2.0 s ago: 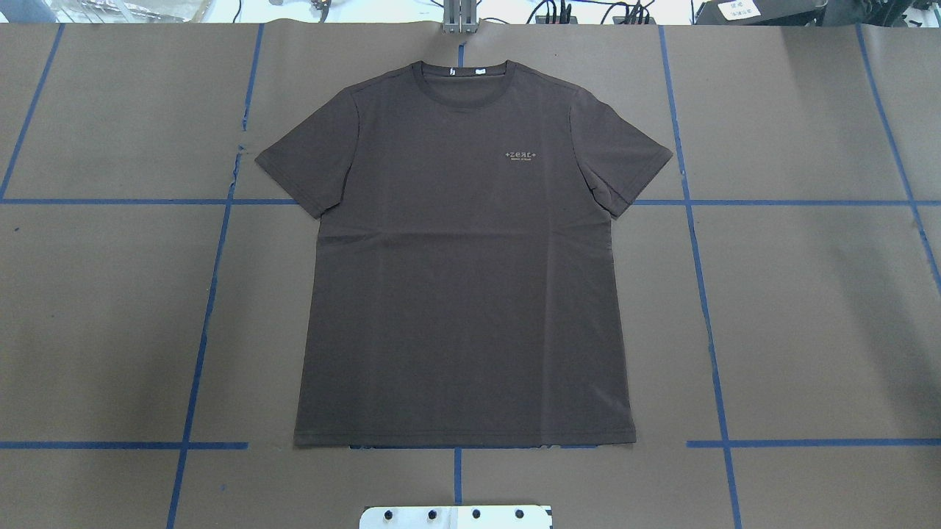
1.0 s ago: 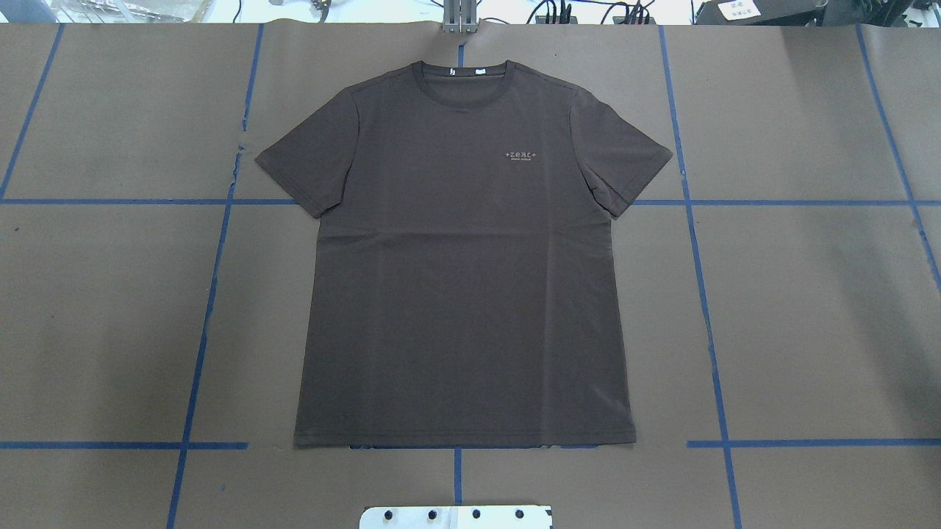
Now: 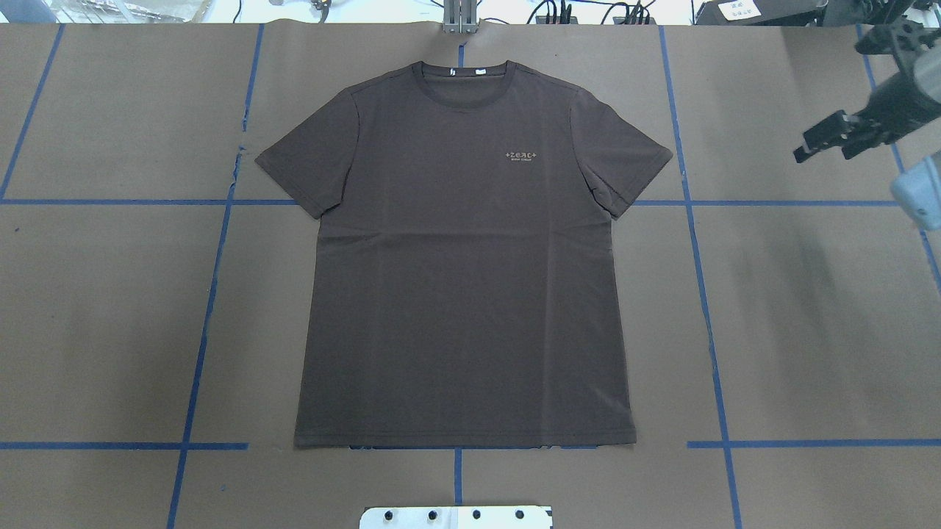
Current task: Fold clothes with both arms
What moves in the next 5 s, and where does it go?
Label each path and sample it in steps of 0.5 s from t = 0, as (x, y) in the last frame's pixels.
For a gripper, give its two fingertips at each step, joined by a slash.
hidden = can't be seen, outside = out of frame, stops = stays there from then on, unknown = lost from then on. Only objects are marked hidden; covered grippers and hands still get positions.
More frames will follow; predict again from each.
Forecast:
robot's right gripper: (797, 160)/(842, 156) (677, 129)/(724, 139) (644, 126)/(685, 142) (644, 142)/(677, 155) (658, 151)/(666, 154) (662, 152)/(662, 152) (651, 148)/(678, 158) (654, 150)/(676, 159) (660, 153)/(661, 153) (620, 138)/(620, 138) (547, 130)/(547, 131)

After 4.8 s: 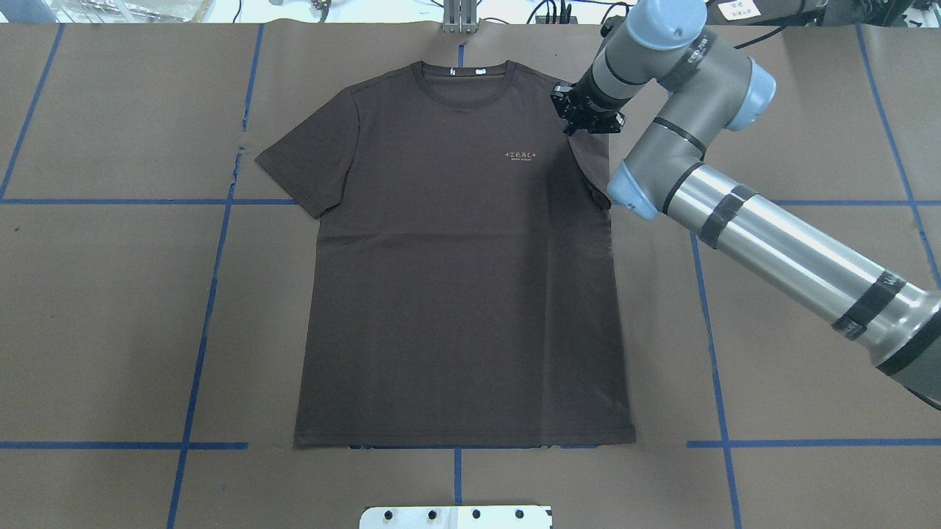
robot's left gripper: outside outside (9, 141)/(59, 148) (185, 155)/(235, 153) (233, 158)/(277, 153) (240, 156)/(279, 152) (244, 160)/(281, 157) (246, 162)/(281, 159) (248, 164)/(281, 161) (257, 163)/(280, 161) (287, 150)/(288, 150)
robot's right gripper: (569, 132)/(569, 132) (524, 134)/(526, 135) (493, 127)/(532, 149) (552, 162)/(599, 192) (574, 173)/(621, 205) (578, 175)/(625, 206) (581, 177)/(628, 208) stops

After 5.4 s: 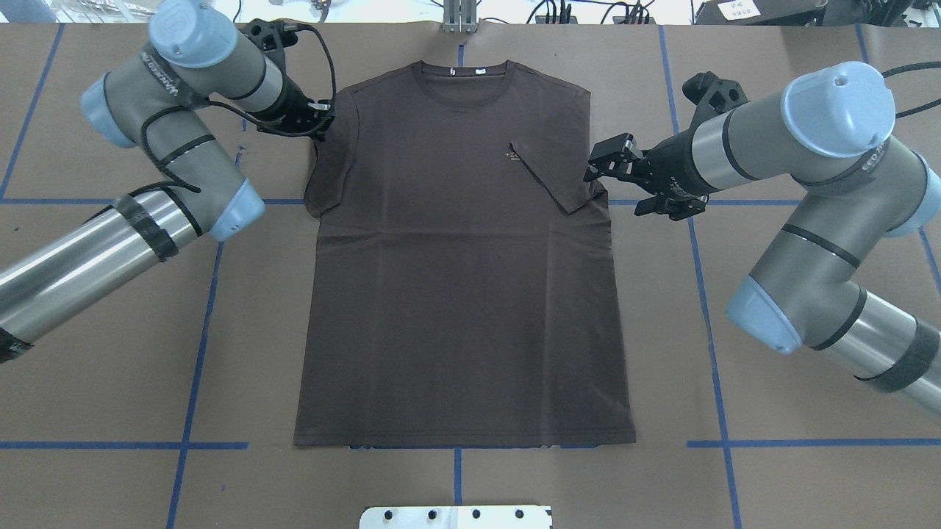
robot's left gripper: (324, 140)/(325, 140) (387, 155)/(389, 155) (390, 156)/(410, 149) (382, 190)/(424, 174) (358, 219)/(400, 204) (354, 231)/(398, 214) (365, 243)/(411, 226) (367, 244)/(413, 228) (368, 245)/(415, 229) stops
robot's right gripper: (588, 178)/(634, 209) (593, 181)/(640, 212) (593, 182)/(639, 213) (576, 212)/(622, 250) (564, 330)/(616, 366) (578, 409)/(628, 446) (593, 423)/(635, 455) (603, 426)/(641, 453) (610, 423)/(646, 449) (620, 429)/(636, 441) (625, 432)/(626, 433)

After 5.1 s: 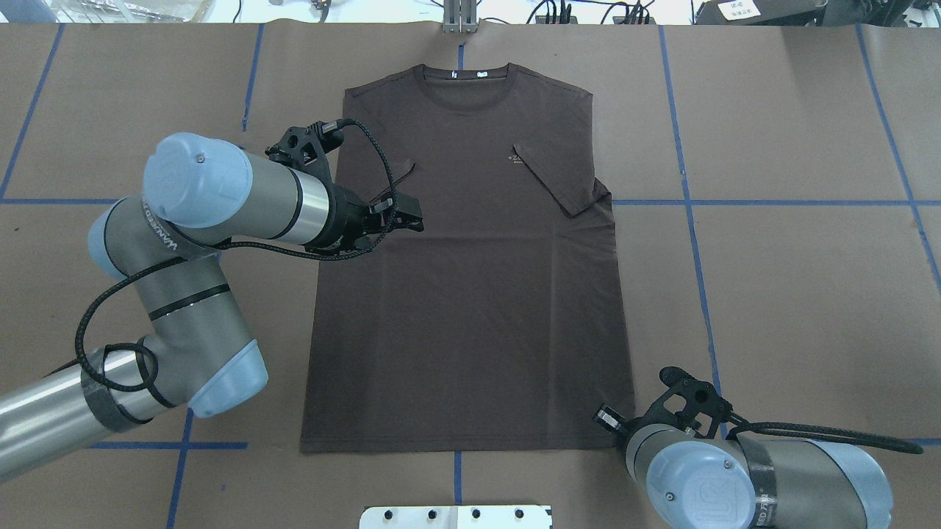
dark brown t-shirt: (468, 264) (468, 264) (468, 264) (468, 264) (468, 264) (468, 264) (468, 264) (468, 265) (465, 272) (459, 282) (455, 288)
robot's left gripper: (373, 248)/(420, 229) (332, 334)/(384, 317) (292, 406)/(344, 387) (287, 429)/(336, 410) (290, 437)/(336, 420) (292, 444)/(336, 428) (301, 445)/(329, 433) (317, 445)/(319, 444) (317, 447)/(318, 446) (295, 467)/(296, 466) (292, 464)/(294, 464)

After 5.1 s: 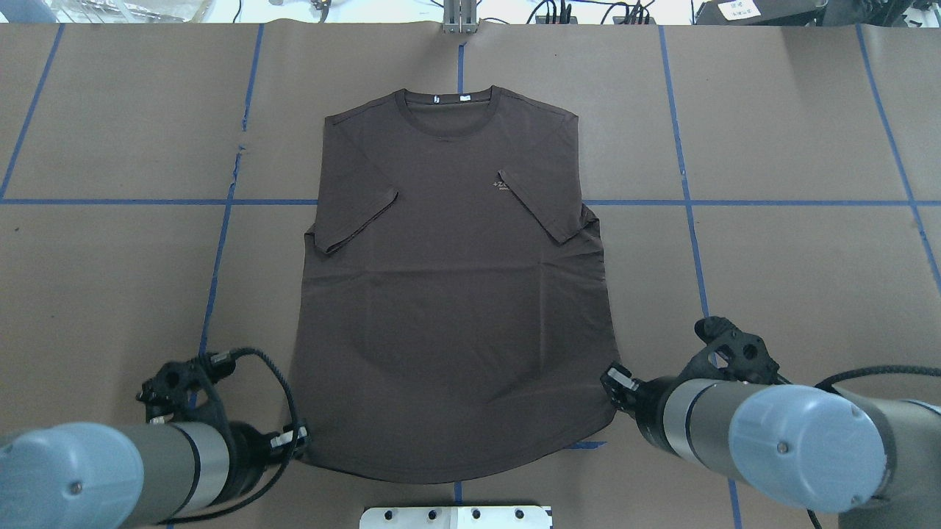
dark brown t-shirt: (454, 289) (456, 235) (454, 204) (453, 196) (452, 190) stops
robot's left gripper: (297, 445)/(299, 444) (319, 283)/(320, 282) (305, 188)/(306, 187) (313, 149)/(314, 148) (312, 135)/(313, 135) (306, 128)/(307, 127) (300, 133)/(313, 127) (310, 145)/(332, 134) (323, 149)/(344, 139) (323, 150)/(349, 137) (326, 148)/(352, 135)
robot's right gripper: (618, 400)/(619, 401) (596, 275)/(597, 276) (605, 184)/(606, 185) (589, 141)/(591, 142) (584, 124)/(585, 125) (578, 120)/(580, 120) (572, 115)/(582, 120) (580, 133)/(605, 148) (602, 182)/(631, 205) (590, 216)/(620, 243) (583, 234)/(613, 261)

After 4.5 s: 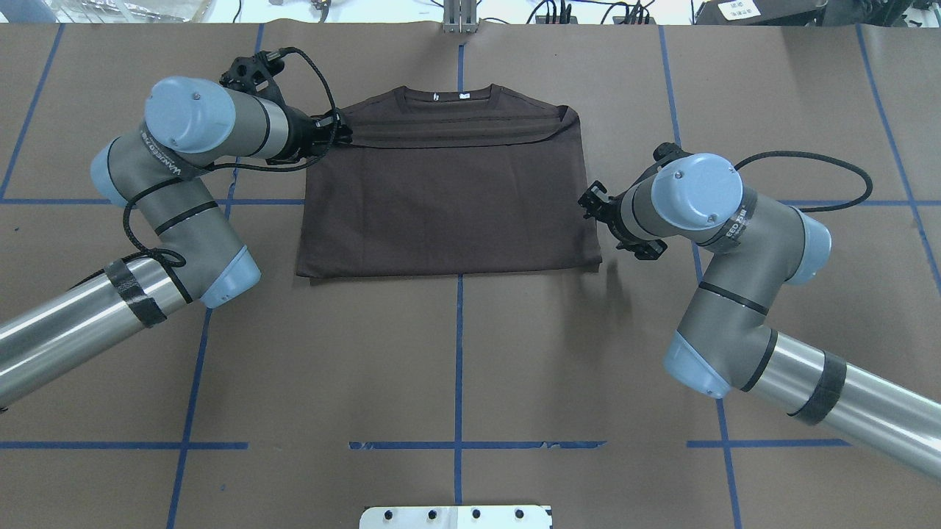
dark brown t-shirt: (448, 185) (448, 185) (448, 185) (452, 203) (498, 286) (515, 335) (516, 338) (516, 338) (516, 338) (516, 338) (496, 331)
robot's left gripper: (323, 150)/(349, 137) (326, 148)/(352, 134) (326, 147)/(353, 134) (329, 143)/(356, 129) (342, 150)/(371, 128) (342, 170)/(375, 145) (309, 237)/(343, 214) (312, 306)/(343, 288) (323, 325)/(350, 311) (335, 324)/(346, 319) (323, 271)/(324, 271)
robot's right gripper: (590, 217)/(620, 244) (583, 235)/(613, 262) (588, 246)/(600, 257) (588, 266)/(588, 267) (603, 406)/(605, 407) (596, 479)/(617, 493) (576, 388)/(631, 431) (582, 337)/(633, 381) (574, 331)/(624, 375) stops

